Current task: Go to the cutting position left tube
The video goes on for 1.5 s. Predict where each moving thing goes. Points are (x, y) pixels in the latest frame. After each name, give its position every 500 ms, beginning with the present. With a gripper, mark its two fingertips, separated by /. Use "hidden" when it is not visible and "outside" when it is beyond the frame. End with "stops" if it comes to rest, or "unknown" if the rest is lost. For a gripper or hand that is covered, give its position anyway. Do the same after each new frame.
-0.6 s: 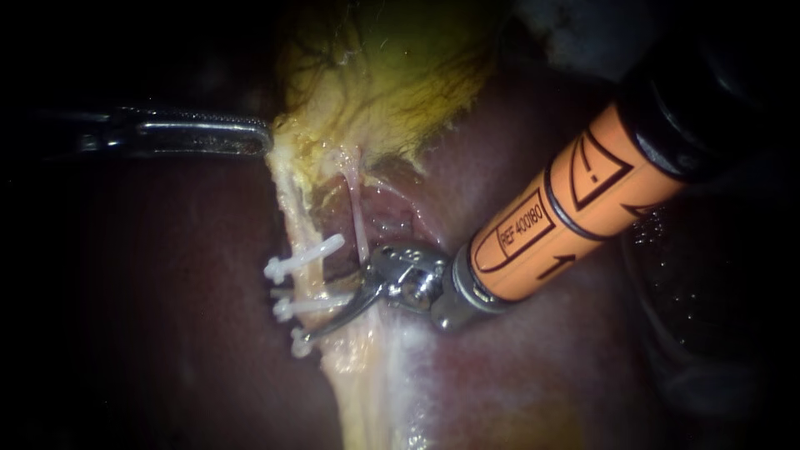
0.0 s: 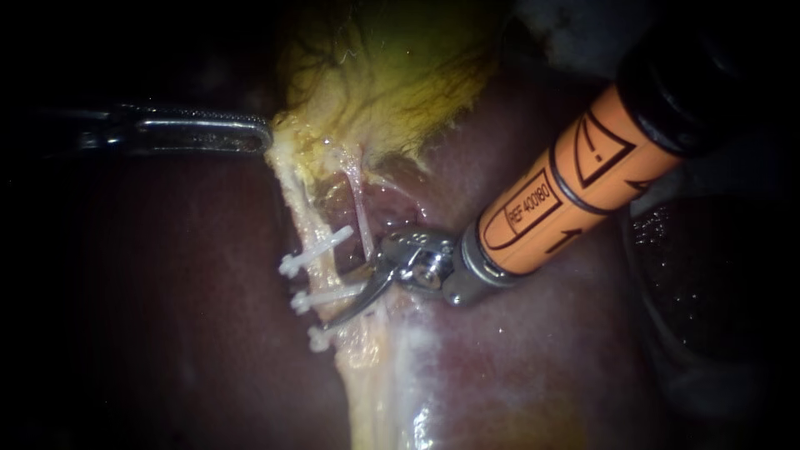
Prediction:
right gripper: (321, 329)/(301, 289) (326, 316)/(306, 283) (301, 304)/(280, 269) (279, 308)/(250, 271)

